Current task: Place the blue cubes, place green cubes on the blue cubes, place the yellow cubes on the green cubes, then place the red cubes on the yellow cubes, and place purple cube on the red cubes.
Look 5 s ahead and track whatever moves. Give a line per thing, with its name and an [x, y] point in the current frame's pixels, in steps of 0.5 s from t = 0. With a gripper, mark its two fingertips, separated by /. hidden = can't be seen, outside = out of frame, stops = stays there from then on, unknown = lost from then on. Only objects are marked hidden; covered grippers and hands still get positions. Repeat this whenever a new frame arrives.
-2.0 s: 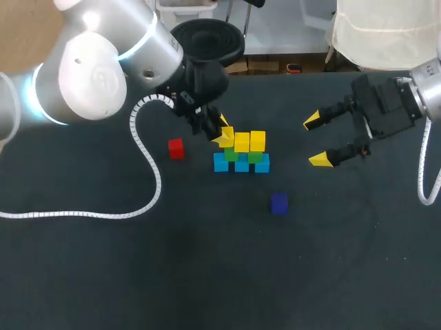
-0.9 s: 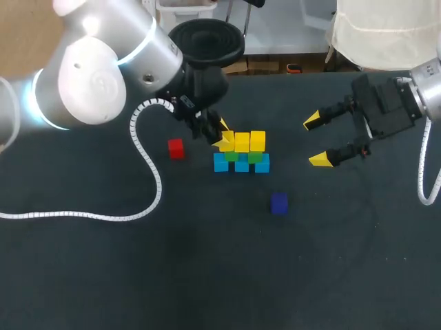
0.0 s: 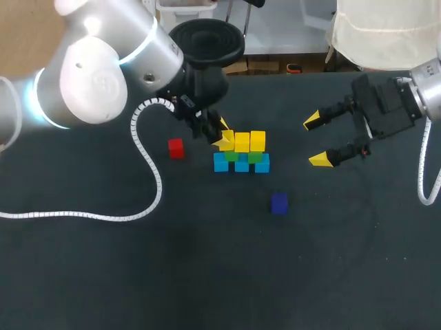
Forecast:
yellow cube: [227, 140] [196, 150] [166, 159] [146, 164] stops
robot's left gripper: [224, 132]/[225, 142] [224, 132]/[225, 142] [224, 124]/[226, 150] [207, 122]/[211, 151] [166, 124]/[173, 151] [162, 127]/[167, 152] [138, 129]/[144, 155] [135, 136]/[133, 161] [138, 142]/[138, 168] [140, 144]/[141, 170] [139, 147]/[140, 172]

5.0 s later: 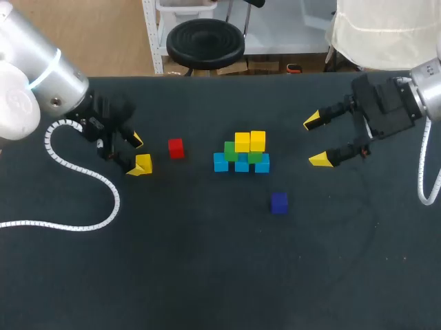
yellow cube: [144, 164] [145, 159] [163, 153] [181, 148] [195, 148] [206, 150] [216, 153] [227, 157] [236, 153] [229, 146] [228, 144]
robot's left gripper: [139, 147]/[140, 172] [139, 154]/[140, 167] [151, 137]/[151, 146] [178, 142]/[179, 152] [185, 143]/[185, 153] [185, 143]/[185, 153] [211, 148]/[212, 160] [222, 154]/[223, 165] [230, 149]/[231, 160] [222, 142]/[224, 153] [221, 141]/[223, 152]

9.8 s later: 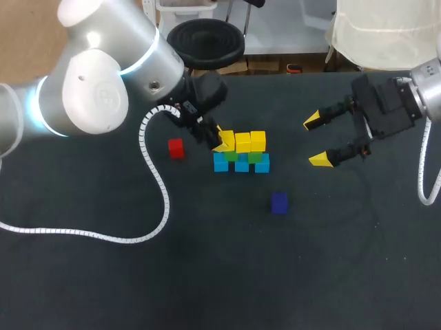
robot's left gripper: [220, 138]/[223, 148] [220, 138]/[223, 148] [221, 137]/[223, 147] [222, 138]/[224, 148] [220, 139]/[223, 149] [221, 139]/[223, 148] [220, 135]/[224, 152] [221, 127]/[228, 154] [205, 118]/[210, 145] [183, 124]/[187, 148] [161, 136]/[167, 159]

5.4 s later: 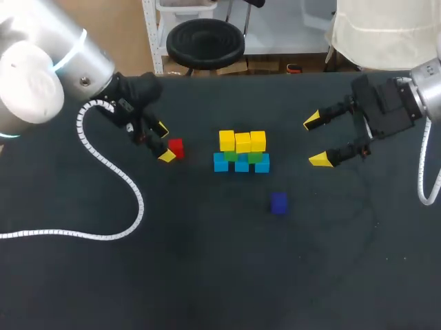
red cube: [176, 148] [176, 148] [176, 148] [176, 148] [176, 148] [178, 150] [181, 143] [189, 130] [202, 135] [205, 136] [220, 130]
robot's left gripper: [164, 136]/[170, 158] [164, 125]/[169, 148] [163, 135]/[166, 157] [167, 138]/[170, 160] [177, 138]/[180, 161] [174, 141]/[177, 157] [178, 134]/[179, 142] [186, 118]/[186, 128] [203, 127]/[200, 137] [204, 126]/[200, 136] [224, 120]/[220, 130]

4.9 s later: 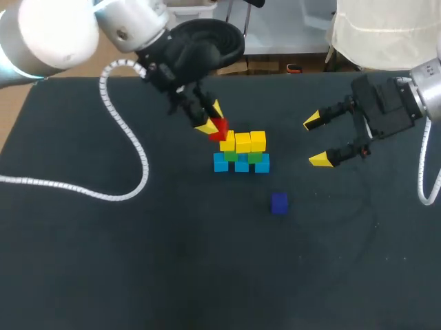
red cube: [218, 129] [227, 131] [234, 131] [236, 130] [237, 130] [238, 132] [238, 133] [238, 130] stops
robot's left gripper: [218, 120]/[213, 130] [228, 122]/[225, 131] [233, 121]/[230, 129] [234, 117]/[231, 125] [234, 122]/[234, 129] [235, 123]/[234, 129] [237, 125]/[237, 131] [236, 122]/[236, 128] [236, 123]/[235, 129] [236, 122]/[235, 128] [235, 119]/[234, 126]

